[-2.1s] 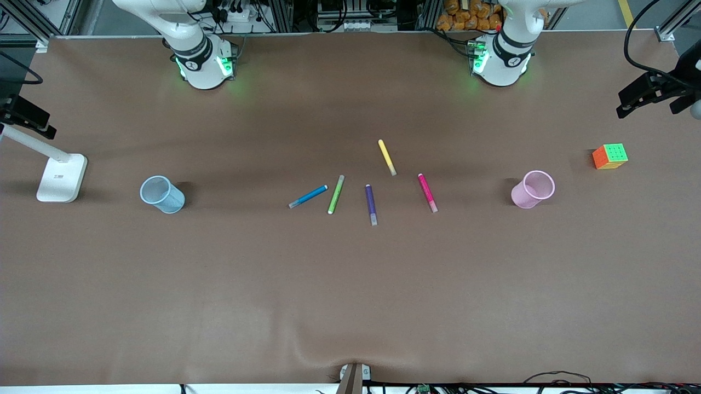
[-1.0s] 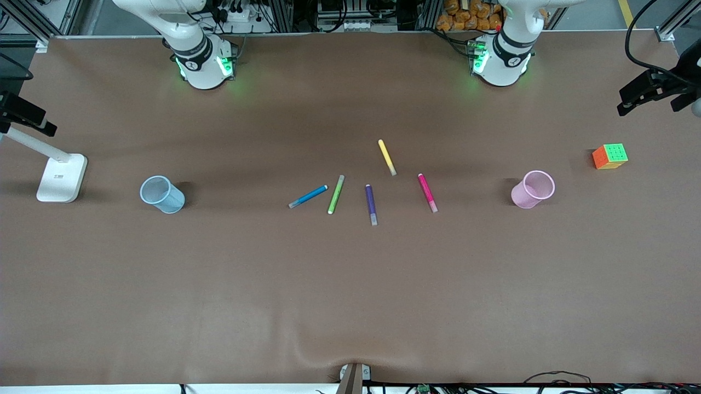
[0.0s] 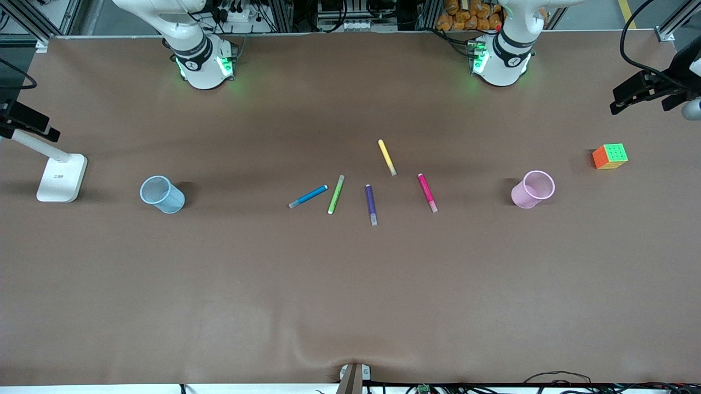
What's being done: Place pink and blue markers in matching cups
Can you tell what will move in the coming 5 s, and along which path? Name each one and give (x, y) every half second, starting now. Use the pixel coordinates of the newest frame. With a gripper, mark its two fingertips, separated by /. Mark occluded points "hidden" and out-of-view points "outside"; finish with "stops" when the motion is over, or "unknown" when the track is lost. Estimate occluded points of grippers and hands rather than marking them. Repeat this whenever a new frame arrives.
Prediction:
robot's left gripper: (616, 112)/(664, 108) (612, 112)/(660, 108) (587, 122)/(632, 120) (552, 139)/(594, 135) (513, 164)/(548, 159) (469, 184)/(499, 174) (446, 201)/(472, 190) (430, 212)/(453, 199) (421, 209)/(439, 198) (428, 210)/(444, 200) (429, 205)/(435, 201)
robot's right gripper: (13, 133)/(56, 137) (28, 149)/(70, 153) (26, 150)/(68, 154) (29, 154)/(70, 159) (43, 165)/(82, 171) (58, 176)/(95, 182) (87, 165)/(120, 179) (124, 158)/(154, 179) (160, 154)/(185, 179) (209, 149)/(229, 177) (267, 146)/(282, 174)

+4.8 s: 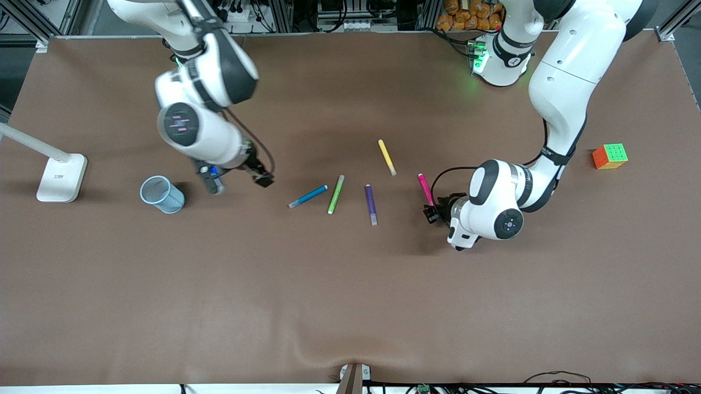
pink marker: (427, 193) (425, 194) (451, 189) (489, 182) (527, 174) (557, 172) (561, 179) (565, 185) (554, 191) (545, 193) (541, 192)
blue marker: (308, 196) (308, 196) (308, 196) (308, 196) (297, 191) (284, 185) hidden hidden hidden hidden hidden
robot's left gripper: (427, 208)/(439, 200) (430, 205)/(434, 202) (455, 203)/(460, 201) (497, 194)/(502, 191) (543, 186)/(549, 183) (566, 181)/(572, 178) (569, 184)/(574, 181) (575, 194)/(580, 191) (560, 200)/(565, 197) (550, 202)/(561, 196) (549, 202)/(577, 189)
robot's right gripper: (252, 147)/(269, 175) (276, 162)/(287, 189) (289, 180)/(295, 200) (295, 187)/(298, 201) (299, 189)/(301, 194) (257, 174)/(259, 179) (176, 165)/(180, 170) (120, 171)/(125, 176) (117, 180)/(121, 184) (128, 184)/(132, 189) (128, 187)/(131, 192)

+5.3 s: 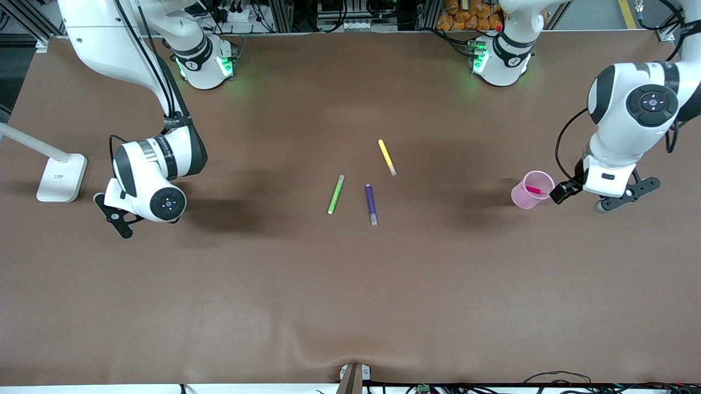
robot's left gripper: (560, 202)/(591, 186) (573, 195)/(607, 180) (597, 175)/(636, 159) (616, 157)/(662, 146) (627, 150)/(675, 140) (625, 138)/(673, 129) (628, 126)/(676, 119) (618, 121)/(665, 115) (607, 120)/(654, 115) (603, 120)/(651, 116) (600, 120)/(647, 117)
robot's right gripper: (128, 188)/(131, 193) (132, 188)/(136, 193) (118, 181)/(134, 200) (69, 176)/(104, 197) (65, 185)/(104, 205) (83, 179)/(122, 195) (68, 174)/(109, 190) outside/(40, 155) (16, 136)/(60, 143) (20, 132)/(66, 137) (21, 132)/(66, 137)

